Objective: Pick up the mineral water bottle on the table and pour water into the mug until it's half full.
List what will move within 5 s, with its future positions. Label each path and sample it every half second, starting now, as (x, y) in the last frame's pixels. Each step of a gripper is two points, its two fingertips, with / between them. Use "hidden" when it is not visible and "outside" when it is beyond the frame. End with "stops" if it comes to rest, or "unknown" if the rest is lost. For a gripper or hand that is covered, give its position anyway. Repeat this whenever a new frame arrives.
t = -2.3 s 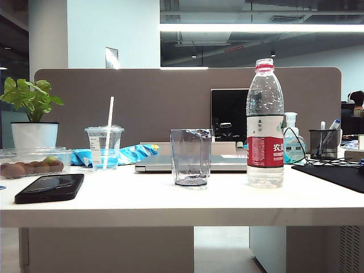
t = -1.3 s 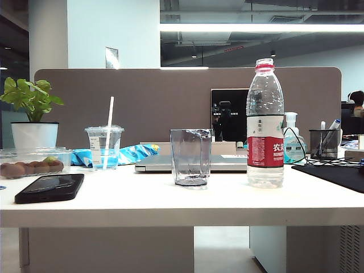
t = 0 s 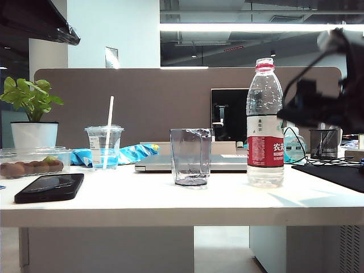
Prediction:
clear water bottle with red and white label: (265, 126) (265, 126) (265, 126) (264, 119) (261, 106) (260, 108) (259, 105) (258, 93) (257, 100) (257, 105) (259, 106)
robot's left gripper: (77, 41)/(77, 41) (75, 43)/(75, 43) (73, 47)/(73, 47) (73, 47)/(73, 47) (73, 47)/(73, 47) (73, 48)/(73, 48) (73, 48)/(73, 48) (73, 48)/(73, 48) (71, 51)/(71, 51) stops
robot's right gripper: (279, 116)/(317, 118) (253, 134)/(287, 137) (244, 137)/(268, 139) (249, 137)/(267, 134) (253, 125)/(266, 114) (255, 126)/(262, 110) (260, 128)/(264, 110) (258, 110)/(260, 92) (259, 120)/(257, 101) (260, 120)/(256, 101) (264, 119)/(259, 100)

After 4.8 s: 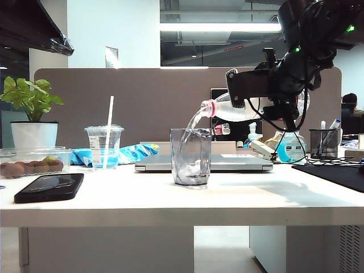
clear water bottle with red and white label: (258, 106) (259, 105) (259, 100) (258, 100) (254, 104) (250, 111) (252, 123) (251, 126) stops
robot's left gripper: (71, 52)/(71, 52) (71, 52)/(71, 52) (71, 52)/(71, 52) (71, 52)/(71, 52) (71, 52)/(71, 52) (71, 51)/(71, 51) (71, 50)/(71, 50) (69, 32)/(69, 32) outside outside outside
robot's right gripper: (262, 119)/(257, 100) (264, 117)/(258, 98) (263, 113)/(258, 94) (263, 113)/(258, 94) (248, 139)/(255, 123) (234, 128)/(252, 127) (228, 135)/(257, 136) (233, 131)/(267, 132) (260, 112)/(299, 113) (314, 52)/(315, 53) (311, 52)/(312, 52)

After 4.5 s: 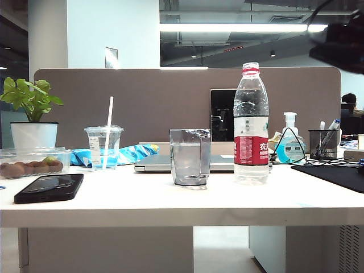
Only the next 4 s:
robot's right gripper: (314, 52)/(315, 52) (311, 52)/(312, 52) outside outside outside stops

